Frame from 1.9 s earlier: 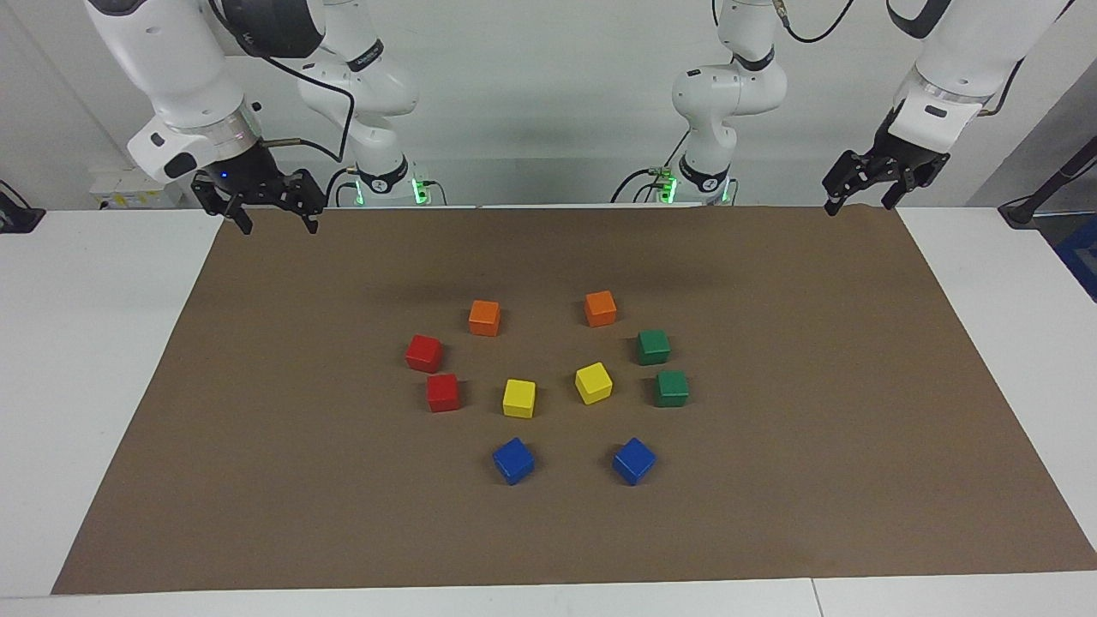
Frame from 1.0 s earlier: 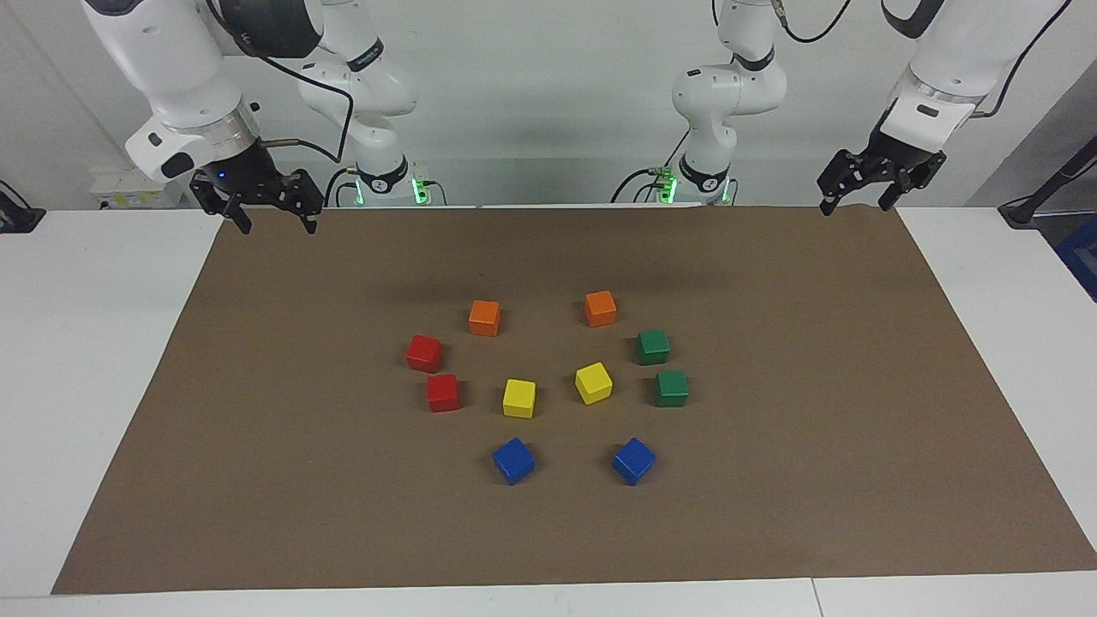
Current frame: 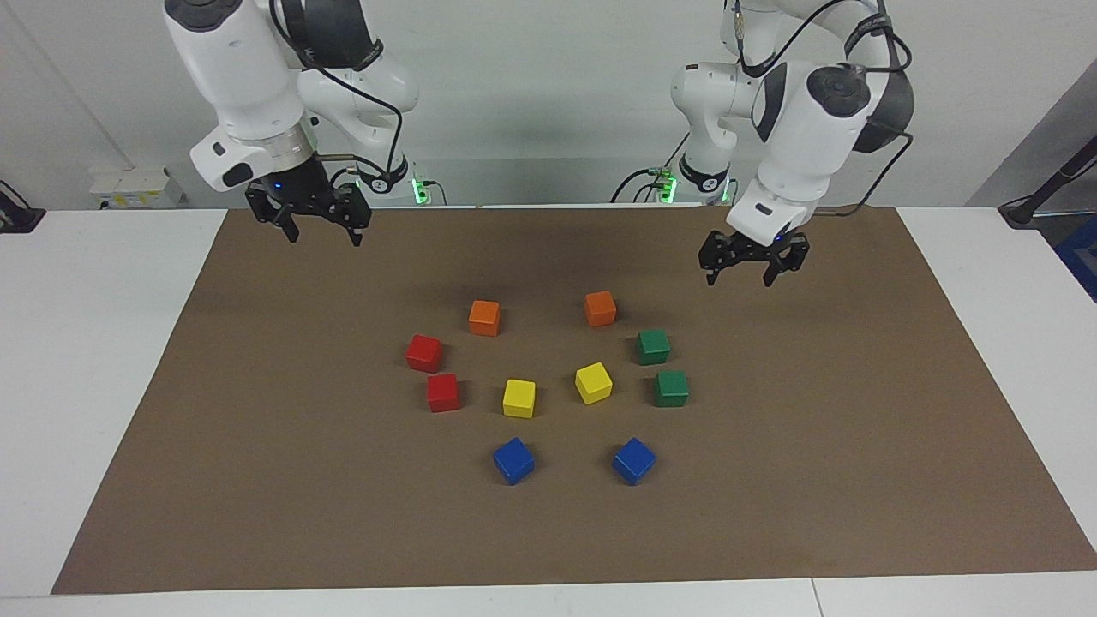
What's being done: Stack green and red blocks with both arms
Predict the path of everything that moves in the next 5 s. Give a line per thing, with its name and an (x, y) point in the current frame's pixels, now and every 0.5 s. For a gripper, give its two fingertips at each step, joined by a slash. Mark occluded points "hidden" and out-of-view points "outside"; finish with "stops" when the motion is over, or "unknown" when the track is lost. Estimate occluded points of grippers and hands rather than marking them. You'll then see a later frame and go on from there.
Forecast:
red block: (423, 353) (423, 353) (423, 353) (423, 353) (423, 353) (423, 353) (423, 353) (423, 353) (391, 357) (359, 361) (327, 365)
green block: (651, 346) (651, 346) (651, 346) (651, 346) (650, 347) (646, 348) (651, 350) (744, 338) (783, 339) (820, 340) (857, 341)
robot's left gripper: (717, 280)/(769, 280) (660, 321)/(708, 322) (642, 331)/(688, 332) (630, 337)/(674, 336) (624, 341)/(668, 340) (629, 343)/(655, 343) (636, 346)/(662, 345) (723, 332)/(751, 330) (845, 319)/(872, 317) (851, 324)/(877, 323) (842, 335)/(868, 335)
robot's right gripper: (294, 237)/(353, 241) (375, 281)/(430, 285) (387, 321)/(439, 325) (390, 337)/(440, 341) (392, 335)/(440, 342) (388, 332)/(434, 341) (393, 337)/(439, 346) (396, 343)/(441, 352) (404, 351)/(448, 359) (414, 355)/(439, 360) (314, 365)/(345, 365)

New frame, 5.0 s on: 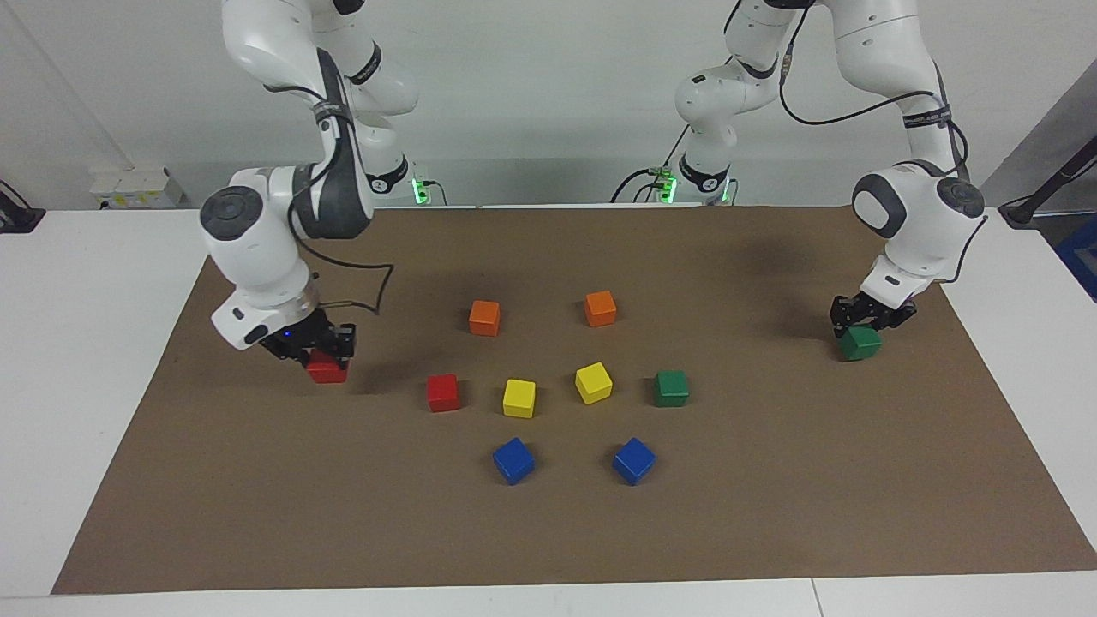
red block: (326, 365) (311, 372) (302, 378) stops
green block: (670, 387) (670, 387) (670, 387) (670, 387) (670, 387) (670, 387) (670, 387) (670, 387) (670, 387) (669, 389) (696, 386)
robot's left gripper: (841, 335)/(868, 336) (838, 337)/(864, 338) (831, 334)/(874, 336) (857, 327)/(908, 333) (776, 338)/(830, 348) (700, 361)/(752, 374) (661, 381)/(710, 393) (656, 388)/(703, 396) (650, 392)/(697, 398) (656, 394)/(683, 397) (688, 390)/(716, 391)
robot's right gripper: (309, 366)/(340, 366) (283, 375)/(313, 373) (287, 381)/(316, 378) (288, 384)/(317, 381) (289, 388)/(319, 385) (270, 370)/(322, 364) (355, 337)/(412, 338) (397, 383)/(453, 384) (408, 400)/(460, 400) (403, 396)/(454, 396) (405, 392)/(456, 390)

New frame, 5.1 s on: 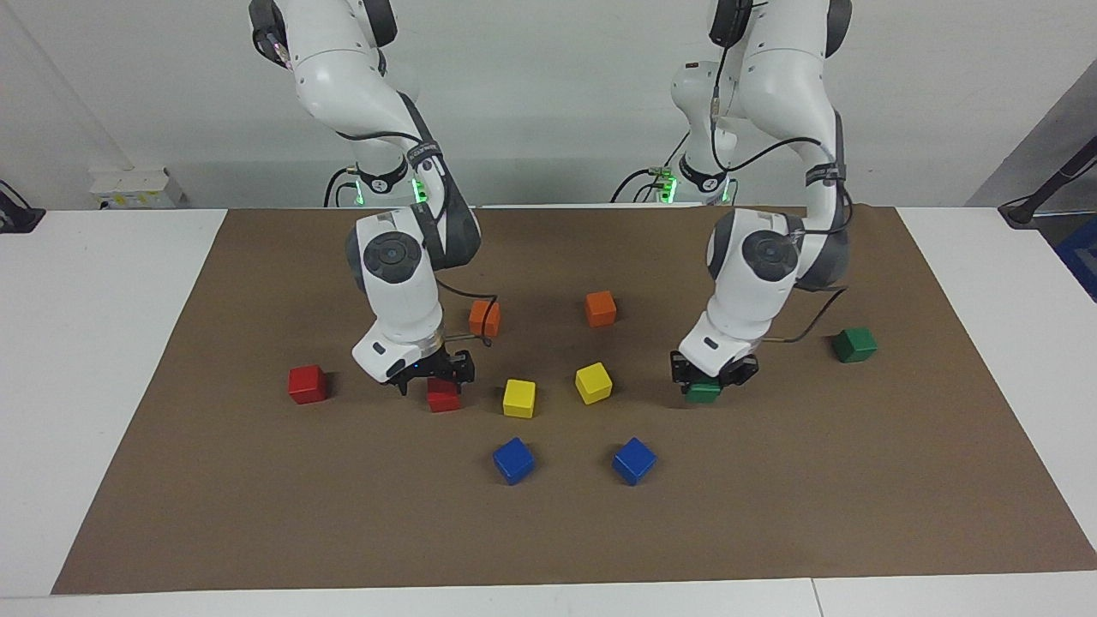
red block: (442, 392) (442, 392) (442, 392) (442, 392) (409, 378) (321, 346) (273, 344) (277, 352) (290, 364) stops
green block: (701, 386) (774, 351) (883, 317) (878, 318) (870, 322) stops
robot's left gripper: (707, 383)/(736, 383) (810, 337)/(839, 335) (873, 320)/(900, 320) (862, 323)/(889, 322) (855, 327)/(881, 326) (853, 328)/(879, 326) (851, 329)/(877, 328) (852, 330)/(877, 328) (845, 328)/(889, 325) (858, 325)/(904, 323) (876, 309)/(927, 307)
robot's right gripper: (406, 390)/(456, 388) (413, 386)/(462, 382) (415, 388)/(464, 384) (427, 393)/(456, 390) (400, 378)/(429, 377) (295, 340)/(328, 338) (255, 341)/(288, 338) (265, 354)/(297, 352) (275, 362)/(306, 359) stops

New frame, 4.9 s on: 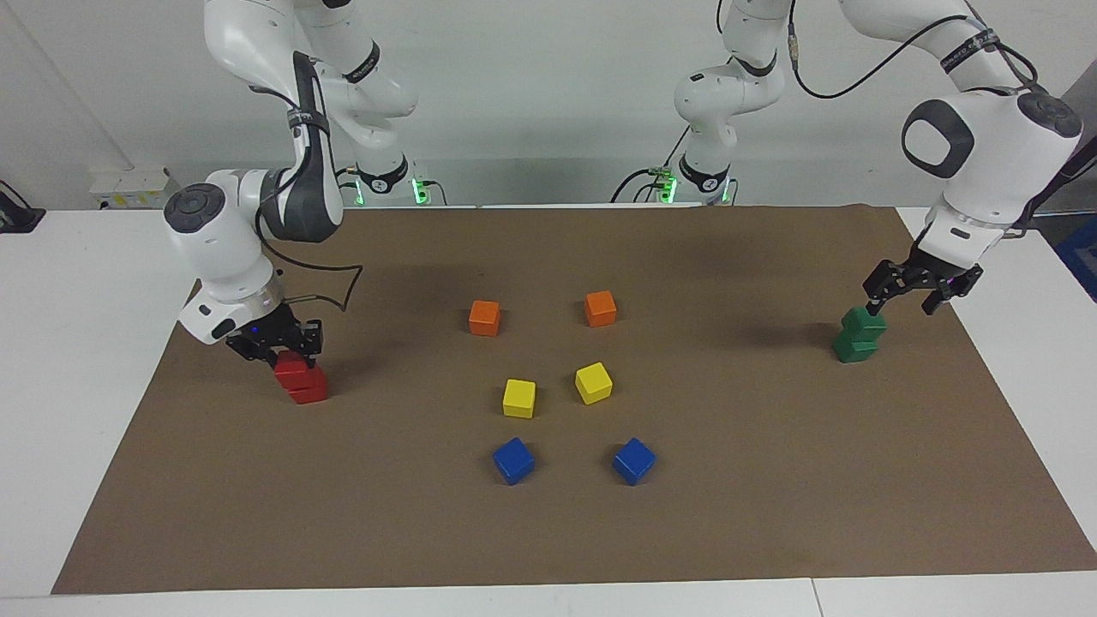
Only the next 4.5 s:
robot's left gripper: (876, 311)/(927, 309) (871, 283)/(922, 276) (864, 255)/(915, 247) (849, 230)/(902, 223) (835, 224)/(888, 218) stops
robot's right gripper: (278, 367)/(309, 364) (281, 368)/(311, 365) (282, 369)/(312, 366) (274, 370)/(317, 366) (268, 365)/(320, 360) (253, 316)/(312, 311) (246, 256)/(307, 252) (244, 245)/(306, 241) stops

